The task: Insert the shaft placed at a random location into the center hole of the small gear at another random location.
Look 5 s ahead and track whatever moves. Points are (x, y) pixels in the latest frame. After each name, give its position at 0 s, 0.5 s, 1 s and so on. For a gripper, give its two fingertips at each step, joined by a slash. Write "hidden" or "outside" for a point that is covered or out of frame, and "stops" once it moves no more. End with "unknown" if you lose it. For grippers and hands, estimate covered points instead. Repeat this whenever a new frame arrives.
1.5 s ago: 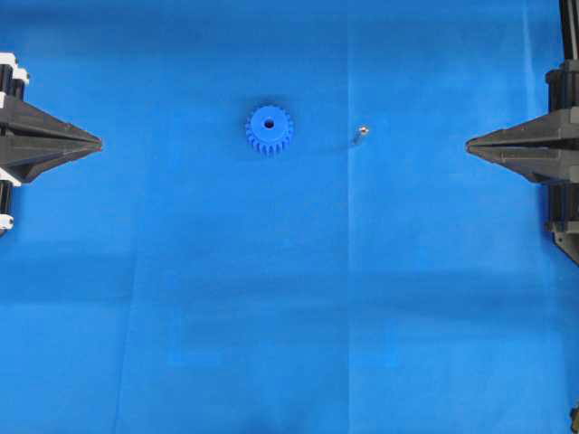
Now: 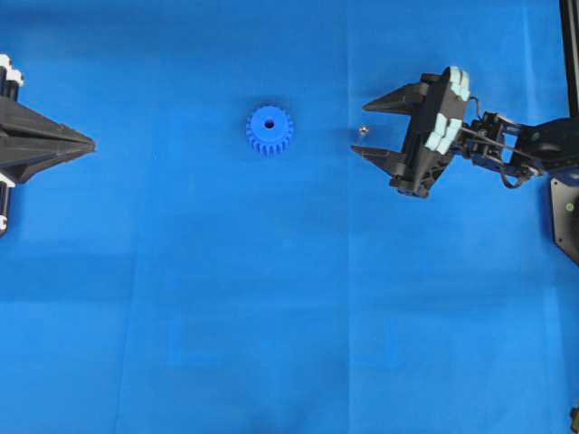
small metal shaft: (361, 135) (361, 135) (362, 133) (365, 124) (348, 115) (283, 104) (264, 103) (265, 111) (265, 112) (264, 109) (266, 105)
robot's right gripper: (344, 137)/(358, 99) (347, 125)/(352, 111) (348, 122)/(349, 117) (353, 107)/(355, 103) (334, 102)/(336, 97) (263, 90)/(265, 85) (244, 88)/(246, 83) (246, 98)/(248, 93) (247, 99)/(248, 94) (246, 98)/(248, 94) (246, 91)/(248, 86)

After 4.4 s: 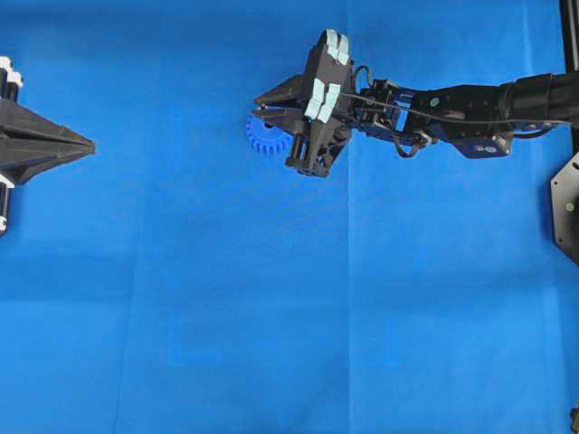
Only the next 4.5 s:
small metal shaft: (263, 111) (266, 103) (267, 111) (269, 118) (270, 123) stops
robot's right gripper: (246, 99)/(248, 95) (245, 89)/(247, 84) (247, 98)/(249, 93) (249, 105)/(251, 100) (252, 112)/(254, 108) (252, 112)/(254, 108) (248, 126)/(258, 100) (241, 128)/(258, 83) (242, 120)/(258, 73) (279, 134)/(294, 87)

